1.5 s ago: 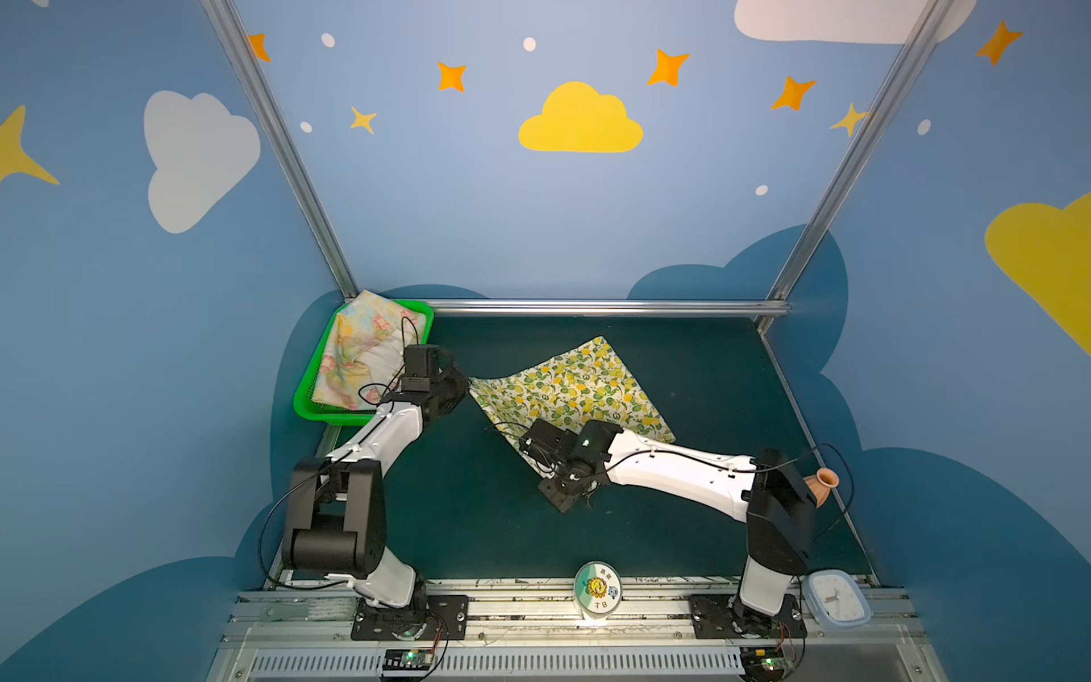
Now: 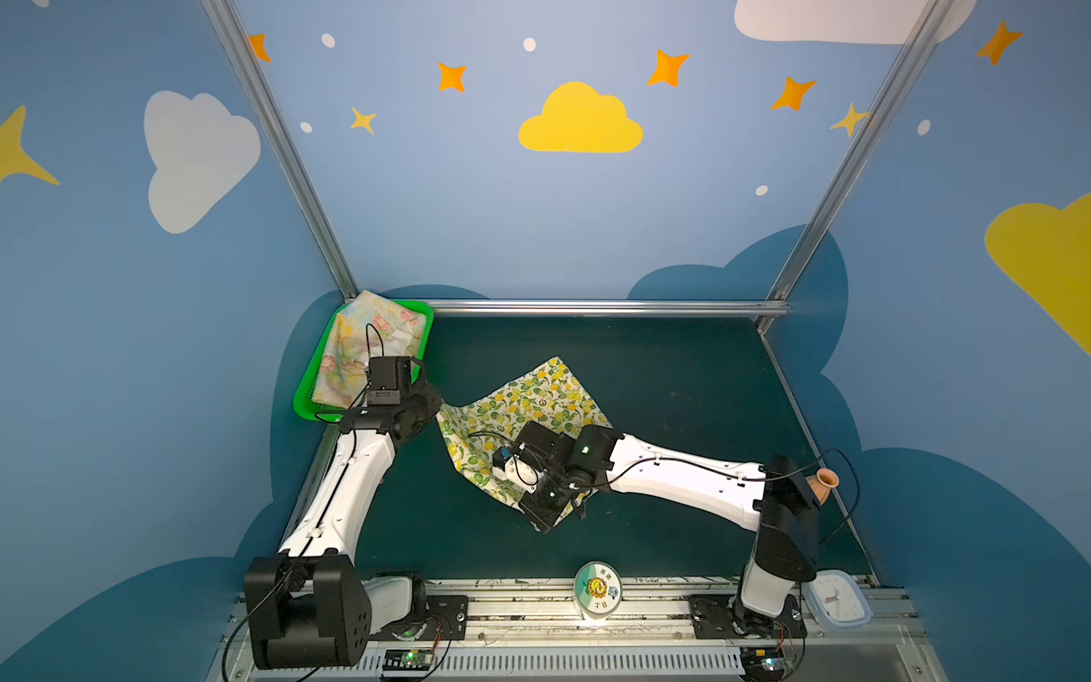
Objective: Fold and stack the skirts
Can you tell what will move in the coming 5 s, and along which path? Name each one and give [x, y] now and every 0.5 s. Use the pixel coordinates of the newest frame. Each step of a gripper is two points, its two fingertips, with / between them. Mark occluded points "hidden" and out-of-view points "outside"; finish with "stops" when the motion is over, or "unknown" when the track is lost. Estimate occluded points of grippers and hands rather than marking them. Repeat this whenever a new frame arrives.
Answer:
lemon print skirt: [530, 438] [531, 437] [531, 436] [529, 437] [517, 448] [511, 453] [515, 448] [519, 444] [521, 441] stops
robot's left gripper: [435, 401]/[435, 401] [455, 382]/[455, 382] [464, 374]/[464, 374] [426, 396]/[426, 396] [407, 407]/[408, 407] [426, 384]/[426, 384] [464, 365]/[464, 365] [486, 360]/[487, 360] [495, 358]/[495, 358] [505, 354]/[505, 354] [515, 351]/[515, 351]
robot's right gripper: [526, 516]/[526, 516] [557, 493]/[557, 493] [557, 493]/[557, 493] [533, 516]/[533, 516] [514, 530]/[514, 530] [529, 508]/[529, 508] [546, 488]/[546, 488] [558, 481]/[558, 481] [565, 473]/[565, 473] [569, 469]/[569, 469] [573, 469]/[573, 469]

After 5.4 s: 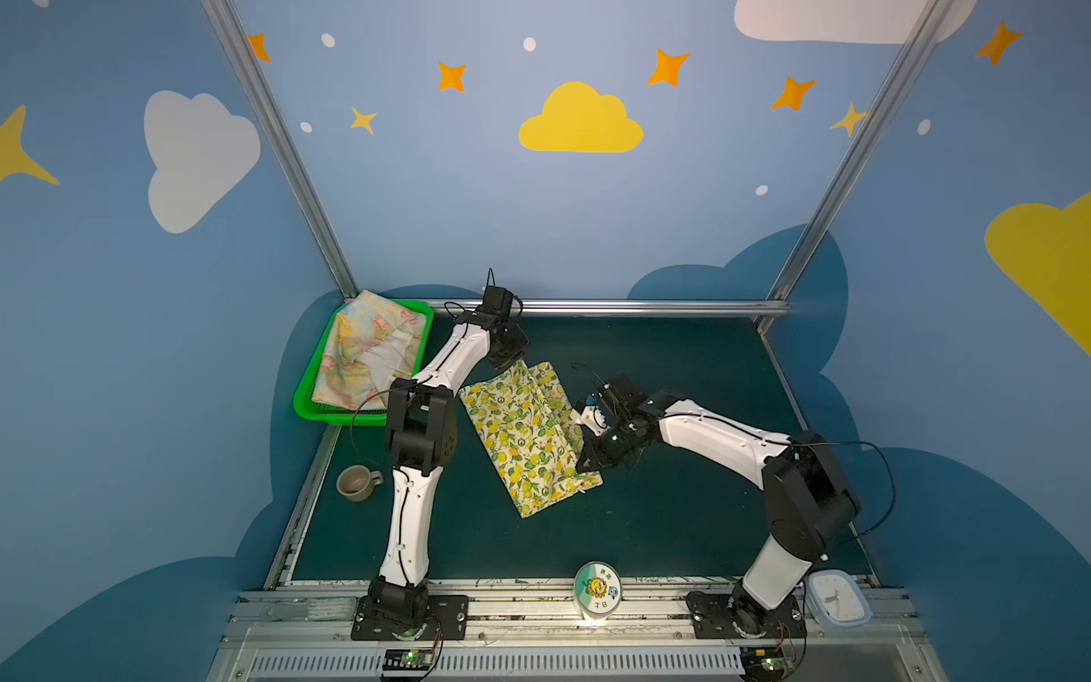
robot's left gripper: [520, 353]/[520, 353] [533, 350]/[533, 350] [534, 355]/[534, 355] [535, 358]/[536, 358] [536, 362]/[536, 362] [539, 361]/[539, 361] [540, 361]/[540, 361] [540, 357]/[543, 354] [538, 353]/[543, 349] [525, 350]/[532, 345] [506, 376]/[513, 370]
robot's right gripper: [576, 470]/[576, 470] [581, 470]/[581, 470] [584, 468]/[584, 468] [584, 472]/[584, 472] [586, 473]/[586, 473] [587, 474]/[587, 474] [587, 475]/[587, 475] [589, 478]/[590, 478] stops

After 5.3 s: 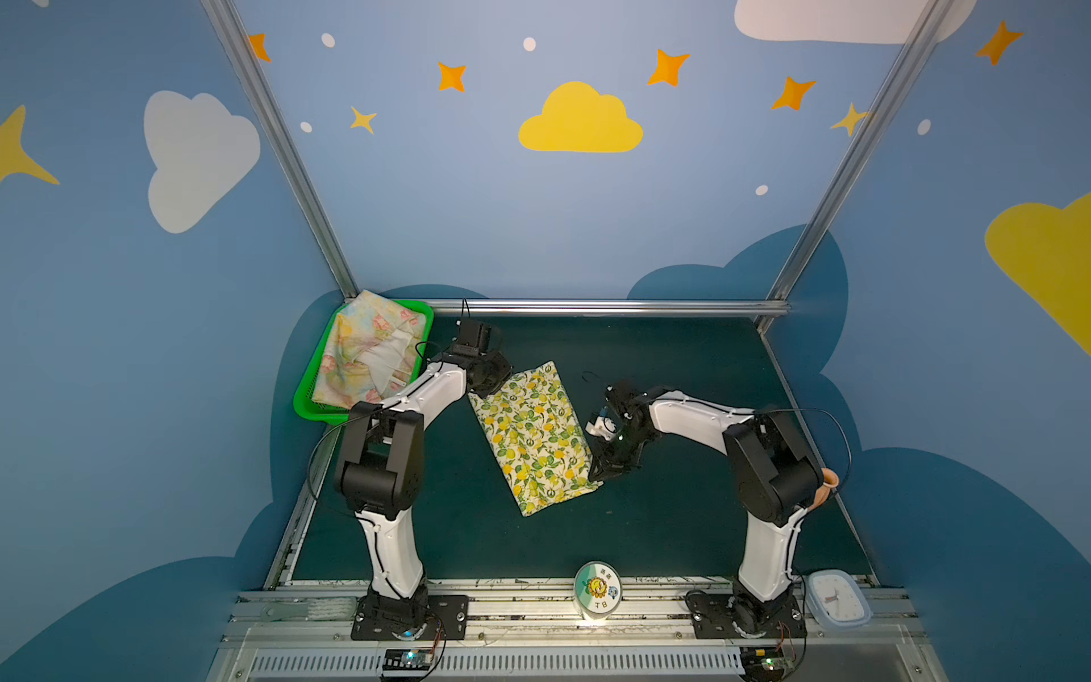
robot's left gripper: [506, 378]/[513, 372] [506, 379]/[514, 372] [507, 379]/[514, 373] [513, 393]/[520, 387] [515, 399]/[522, 394] [516, 396]/[523, 391] [520, 390]/[520, 390] [519, 399]/[519, 399] [518, 407]/[518, 407] [509, 427]/[509, 427] [490, 408]/[491, 408]
robot's right gripper: [588, 479]/[594, 480] [592, 478]/[592, 478] [595, 475]/[595, 475] [598, 471]/[598, 471] [599, 468]/[599, 468] [600, 463]/[605, 462] [581, 464]/[581, 464] [585, 468]/[585, 468] [598, 450]/[598, 450] [610, 422]/[610, 422] [580, 452]/[581, 452]

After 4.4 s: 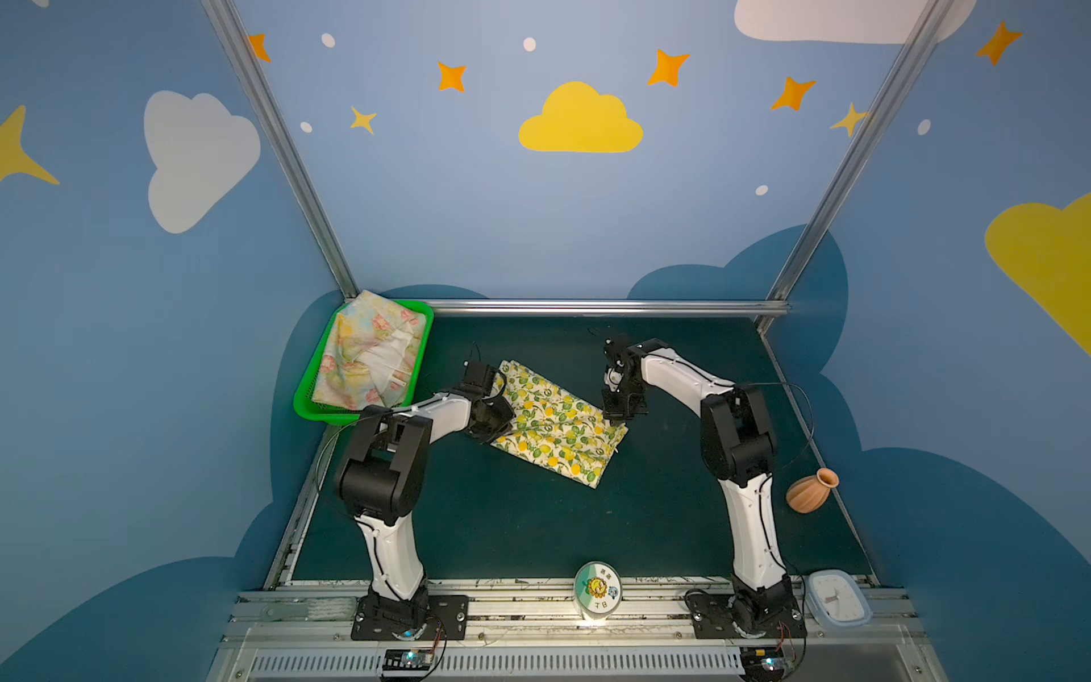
robot's left gripper: [512, 426]/[512, 426] [491, 404]/[492, 404] [489, 424]/[489, 424] [481, 442]/[481, 442] [475, 457]/[475, 457] [481, 422]/[481, 422] [482, 433]/[482, 433] [503, 457]/[503, 457] [495, 425]/[499, 423] stops
robot's right gripper: [609, 424]/[609, 424] [585, 441]/[585, 441] [582, 475]/[583, 475] [601, 468]/[601, 468] [607, 457]/[607, 457] [600, 448]/[600, 448] [604, 432]/[604, 432] [613, 416]/[614, 416] [619, 397]/[628, 399] [616, 392]/[622, 393] [620, 393]/[620, 393]

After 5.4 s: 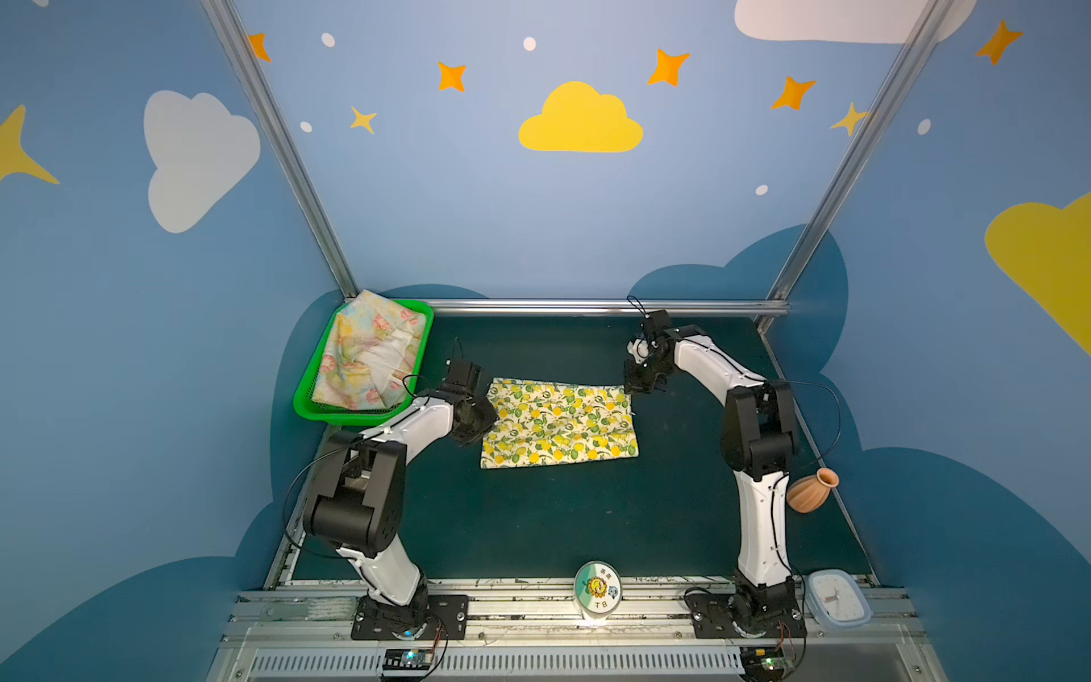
lemon print skirt: [557, 423] [559, 423] [559, 423] [559, 423] [559, 423] [559, 423] [559, 423] [562, 424] [565, 424] [579, 425] [590, 426]
robot's left gripper: [489, 429]/[493, 426] [490, 425]/[494, 423] [530, 402]/[535, 400] [586, 408]/[591, 407] [598, 418]/[602, 417] [598, 425]/[602, 425] [598, 425]/[601, 425] [598, 425]/[602, 424] [586, 422]/[589, 421] [541, 426]/[544, 424] [550, 438]/[552, 436]
robot's right gripper: [625, 391]/[625, 391] [627, 389]/[628, 389] [631, 399]/[641, 402] [632, 418]/[646, 426] [630, 415]/[640, 423] [622, 418]/[632, 425] [614, 416]/[624, 424] [612, 417]/[618, 422] [616, 420]/[616, 420] [636, 402]/[637, 403] [636, 407]/[637, 407]

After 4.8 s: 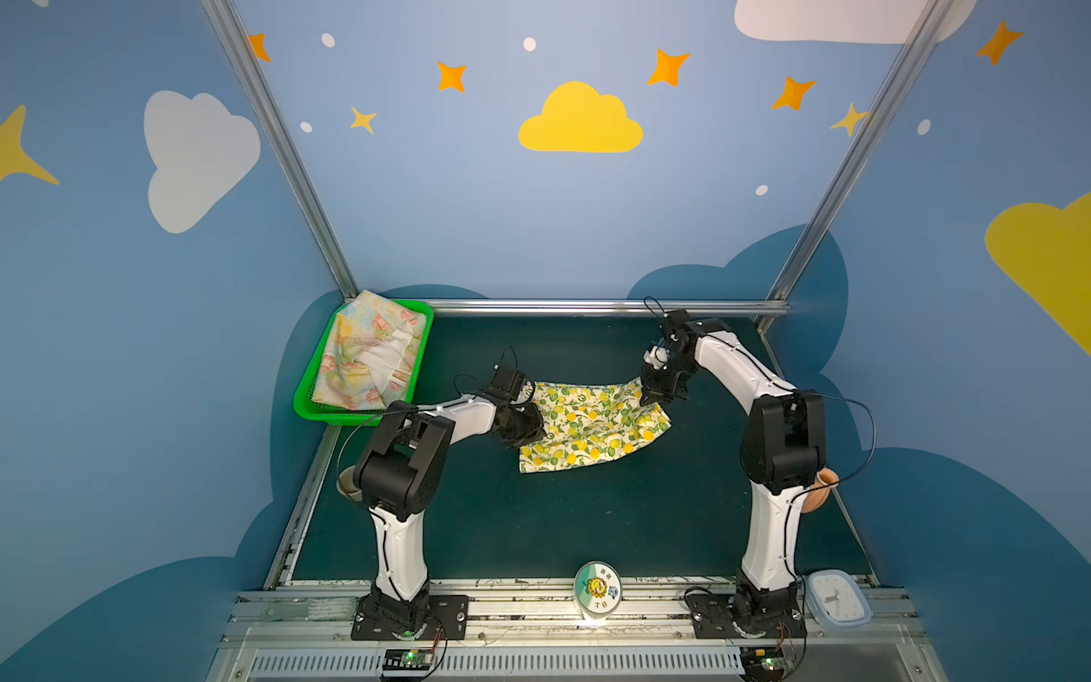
robot's left gripper: [545, 436]/[547, 435] [558, 440]/[561, 438] [569, 443]/[570, 442] [571, 446]/[572, 445] [563, 463]/[564, 462] [564, 456]/[567, 455] [593, 441]/[595, 440] [603, 442]/[605, 441] [578, 440]/[580, 439] [562, 457]/[564, 456] [574, 453]/[576, 452]
robot's right gripper: [640, 403]/[640, 404] [628, 404]/[629, 404] [617, 410]/[617, 410] [612, 416]/[613, 416] [607, 399]/[607, 399] [606, 388]/[606, 388] [612, 388]/[612, 388] [620, 386]/[620, 386] [619, 387]/[620, 386] [614, 390]/[615, 390] [592, 403]/[593, 403]

